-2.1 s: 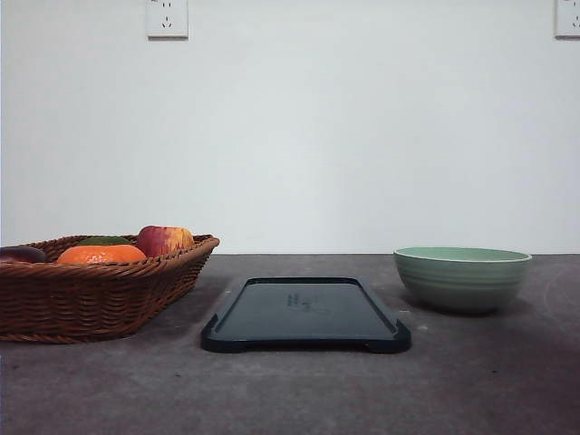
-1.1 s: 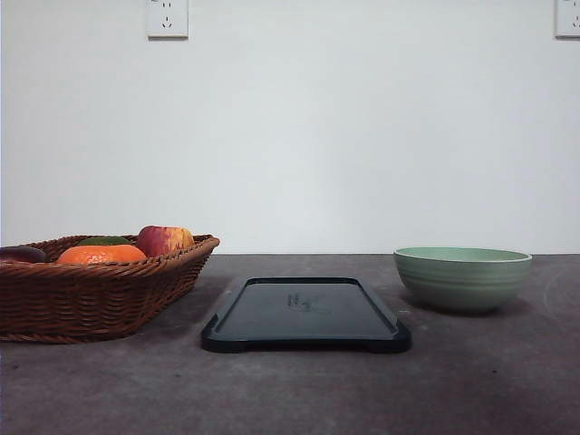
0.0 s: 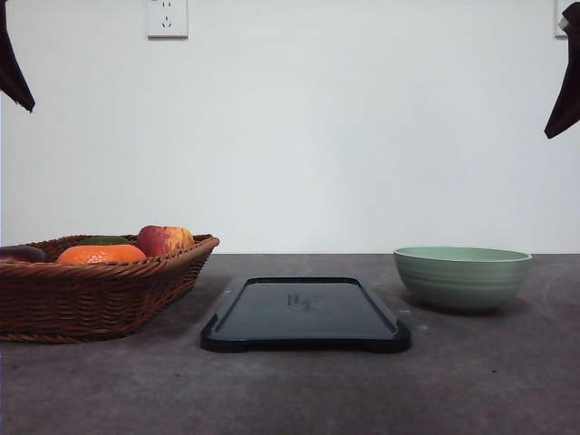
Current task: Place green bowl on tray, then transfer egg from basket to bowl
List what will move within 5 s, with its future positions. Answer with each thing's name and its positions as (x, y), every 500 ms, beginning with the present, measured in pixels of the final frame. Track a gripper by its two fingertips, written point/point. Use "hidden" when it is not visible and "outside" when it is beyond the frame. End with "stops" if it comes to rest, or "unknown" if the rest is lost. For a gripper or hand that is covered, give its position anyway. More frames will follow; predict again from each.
green ribbed bowl: (462, 279) (462, 279) (462, 279) (462, 279) (463, 274) (447, 242) (364, 232) (313, 265) (298, 276) stops
robot's right gripper: (550, 137)/outside (553, 143)/outside (516, 187)/(553, 197) (508, 242)/(539, 249) (522, 267)/(522, 267) (492, 219)/(492, 219) (363, 218)/(363, 218) (343, 253)/(343, 253) (330, 226)/(353, 231) (348, 160)/(369, 167) (466, 171)/(489, 178)

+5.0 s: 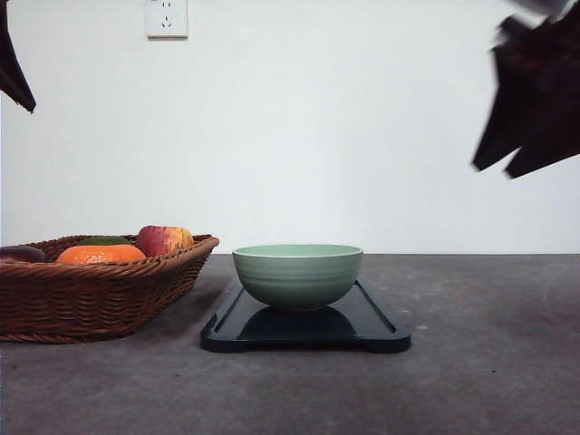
brown egg: hidden hidden hidden hidden hidden hidden hidden hidden (179, 159) (265, 186) (294, 233)
robot's left gripper: outside/(29, 108) (30, 133)/(66, 117) (105, 197)/(141, 185) (103, 250)/(139, 243) (104, 264)/(140, 257) (102, 281)/(139, 274) (108, 282)/(130, 278) (102, 271)/(124, 267) (180, 158)/(199, 151) (285, 184)/(304, 178) (306, 242)/(326, 240)
robot's right gripper: (466, 171)/(489, 178) (512, 125)/(536, 131) (512, 125)/(536, 131) (512, 125)/(537, 132) (512, 125)/(537, 132) (512, 125)/(537, 132) (512, 125)/(537, 132) (512, 125)/(537, 132) (512, 125)/(537, 132) (512, 125)/(537, 132) (516, 130)/(540, 137)

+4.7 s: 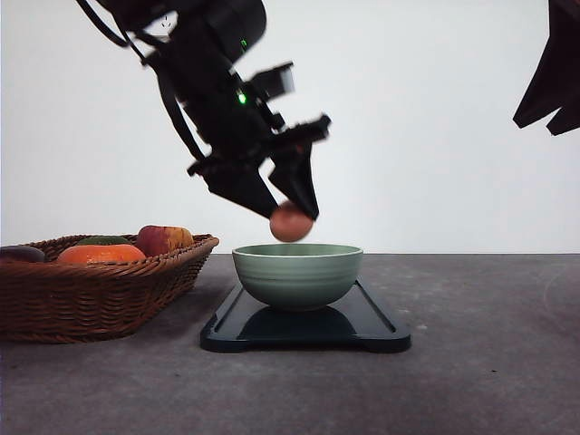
brown egg: (291, 222) (297, 243) (296, 253) hidden hidden hidden hidden hidden hidden hidden hidden
robot's left gripper: (298, 219)/(317, 215) (305, 242)/(325, 240) (304, 258)/(325, 257) (304, 270)/(324, 269) (297, 272)/(330, 271) (292, 192)/(324, 180) (191, 177)/(219, 164) (35, 144)/(69, 129) (7, 150)/(7, 150) (9, 149)/(9, 149) outside
robot's right gripper: (513, 125)/(537, 132) (517, 132)/(542, 139) (517, 132)/(542, 139) (517, 132)/(542, 139) (517, 132)/(542, 139) (518, 133)/(543, 140) (520, 136)/(545, 142) (523, 140)/(549, 147) (546, 155)/(547, 156) stops

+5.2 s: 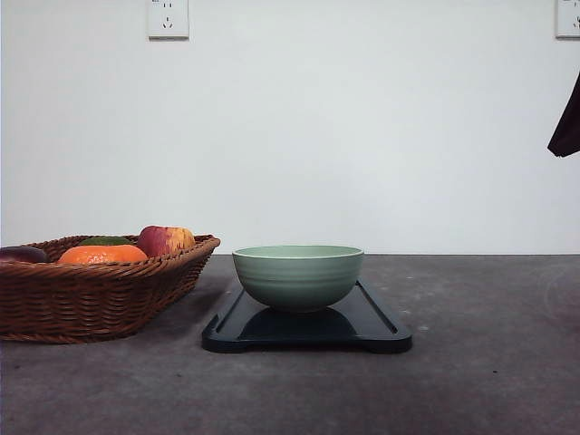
robot's right gripper: (545, 154)/(547, 155) (545, 154)/(546, 154) (544, 153)/(546, 153) (544, 153)/(546, 154) outside outside outside stops

